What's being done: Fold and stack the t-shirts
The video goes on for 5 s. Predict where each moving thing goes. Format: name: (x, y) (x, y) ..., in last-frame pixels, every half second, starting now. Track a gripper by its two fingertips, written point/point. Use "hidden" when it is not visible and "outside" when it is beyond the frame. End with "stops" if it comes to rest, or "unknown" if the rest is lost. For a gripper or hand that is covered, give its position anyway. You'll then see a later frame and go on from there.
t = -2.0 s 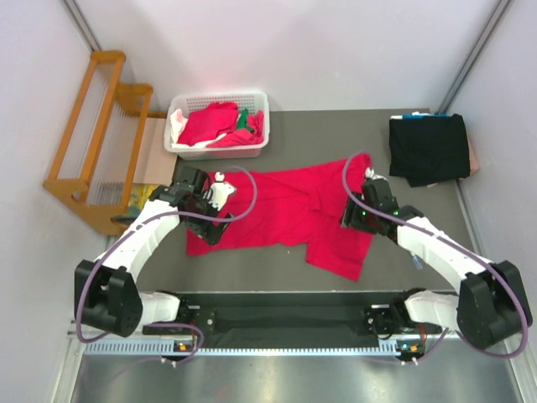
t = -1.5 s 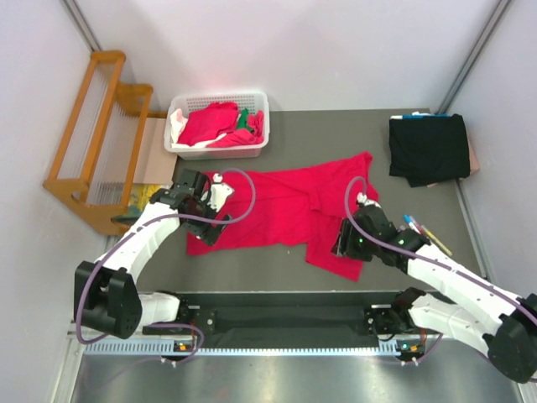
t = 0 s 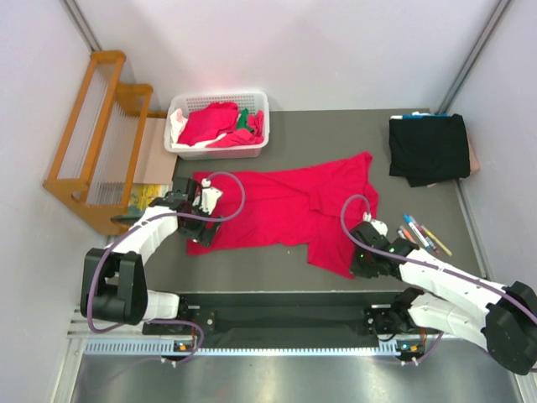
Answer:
red t-shirt: (290, 212) (290, 212) (290, 212) (290, 212) (291, 211) (295, 218) (298, 225) (297, 222) (295, 214) (293, 209) (293, 209)
robot's left gripper: (188, 230)/(210, 245) (187, 233)/(209, 247) (185, 245)/(201, 257) (190, 253)/(198, 259) (191, 253)/(191, 253) (186, 247)/(186, 247) (180, 237)/(180, 237) (182, 231)/(182, 231) (190, 214)/(190, 214) (185, 210)/(185, 210) (188, 216)/(188, 216)
robot's right gripper: (351, 271)/(351, 271) (351, 267)/(351, 267) (351, 265)/(351, 265) (350, 262)/(350, 262) (352, 263)/(352, 263) (359, 268)/(359, 268) (365, 282)/(365, 282) (363, 251)/(363, 251) (363, 228)/(363, 228) (371, 202)/(371, 202) (366, 198)/(366, 198)

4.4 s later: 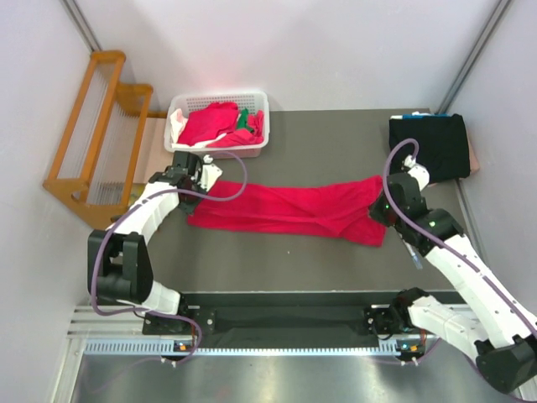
robot's left gripper: (188, 209)/(188, 209) (187, 216)/(187, 216) (188, 213)/(188, 213) (187, 199)/(187, 199) (190, 200)/(190, 200) (194, 200)/(194, 200) (186, 196)/(200, 205) (178, 166)/(203, 178) (226, 189)/(246, 207) (216, 197)/(236, 210) (207, 194)/(228, 205)
robot's right gripper: (372, 206)/(372, 206) (364, 200)/(364, 200) (371, 194)/(371, 194) (370, 198)/(370, 198) (368, 199)/(368, 199) (361, 189)/(361, 189) (365, 184)/(368, 185) (357, 178)/(381, 189) (355, 170)/(381, 181) (353, 182)/(378, 193) (353, 182)/(378, 193)

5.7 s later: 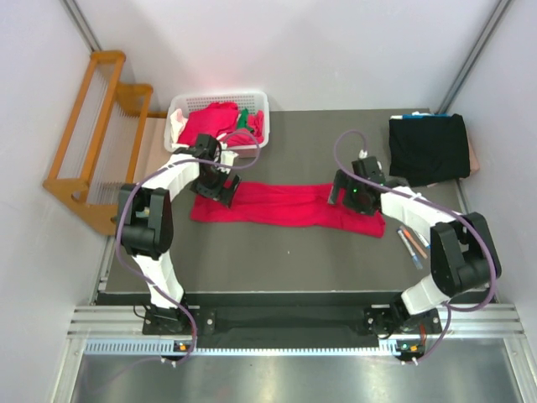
robot's left gripper: (208, 198)/(229, 208) (208, 200)/(229, 211) (203, 205)/(224, 218) (202, 206)/(222, 220) (199, 212)/(218, 227) (197, 212)/(217, 227) (198, 184)/(219, 199) (209, 202)/(228, 216) (213, 186)/(233, 200) (211, 200)/(231, 214) (212, 201)/(232, 216)
robot's right gripper: (330, 201)/(354, 209) (324, 208)/(349, 217) (332, 218)/(358, 226) (338, 220)/(365, 228) (346, 216)/(373, 224) (343, 211)/(370, 219) stops

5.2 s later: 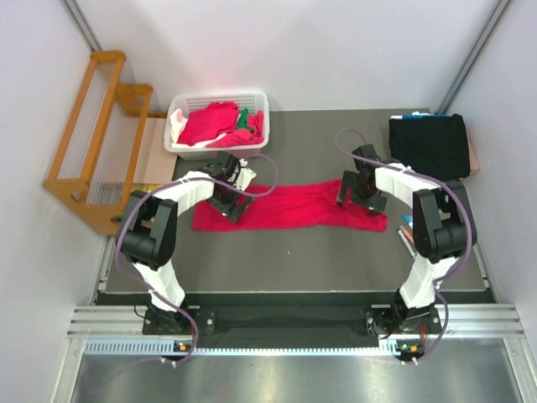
red t-shirt: (291, 206) (291, 202) (290, 199) (288, 196) (287, 195) (287, 194) (287, 194) (287, 192) (289, 188) stops
robot's left gripper: (217, 205)/(235, 222) (221, 210)/(239, 227) (238, 219)/(254, 236) (242, 216)/(258, 232) (212, 208)/(231, 221) (210, 212)/(230, 225) (209, 211)/(228, 226) (211, 213)/(229, 227) (251, 235)/(264, 253) (261, 230)/(273, 245) (224, 205)/(242, 214)
robot's right gripper: (343, 206)/(369, 214) (343, 191)/(368, 198) (338, 173)/(362, 180) (335, 162)/(358, 170) (333, 161)/(356, 169) (324, 173)/(349, 179) (332, 179)/(357, 186) (339, 165)/(362, 174) (341, 152)/(363, 162) (340, 147)/(361, 157) (336, 143)/(357, 154)

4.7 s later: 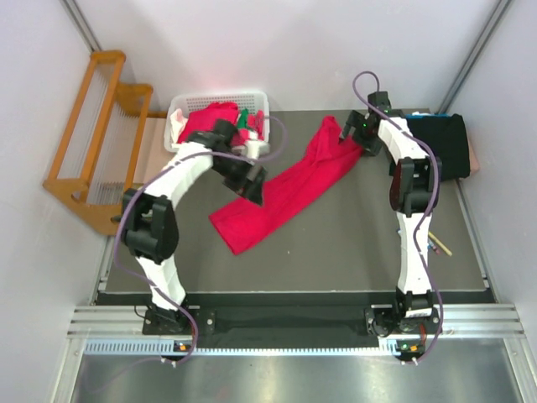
red t-shirt: (292, 186) (292, 186) (293, 186) (293, 186) (295, 185) (302, 186) stops
robot's left gripper: (247, 195)/(262, 206) (219, 221)/(237, 231) (217, 217)/(235, 228) (216, 217)/(235, 228) (220, 219)/(238, 233) (239, 233)/(252, 253) (242, 220)/(255, 232) (180, 188)/(200, 194) (180, 200)/(201, 204) (178, 201)/(200, 206) (177, 203)/(199, 208)
robot's right gripper: (340, 143)/(360, 154) (330, 146)/(351, 156) (314, 127)/(336, 136) (320, 148)/(340, 159) (325, 140)/(344, 152) (335, 134)/(353, 147) (305, 132)/(328, 135) (267, 209)/(292, 193) (255, 266)/(274, 243) (251, 266)/(269, 244) (249, 252)/(268, 233)

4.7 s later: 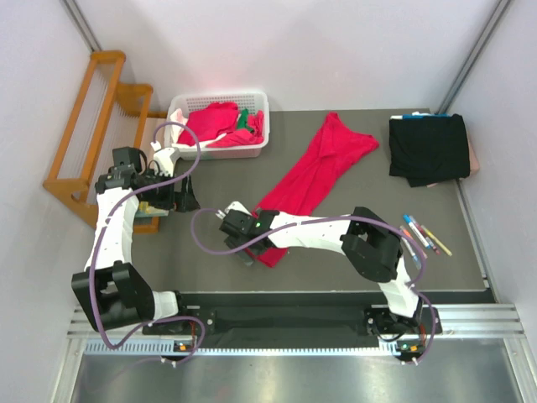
red t-shirt: (305, 186) (305, 186) (305, 186) (305, 186) (305, 187) (304, 193) (301, 207) (299, 215) (305, 205) (306, 200) (307, 195)
robot's right gripper: (252, 254)/(271, 235) (246, 255)/(264, 236) (247, 254)/(262, 238) (247, 250)/(258, 240) (247, 250)/(255, 243) (252, 245)/(254, 244) (256, 277)/(257, 276) (262, 273)/(263, 272) (281, 237)/(282, 236) (292, 217)/(294, 216) (291, 208)/(292, 207)

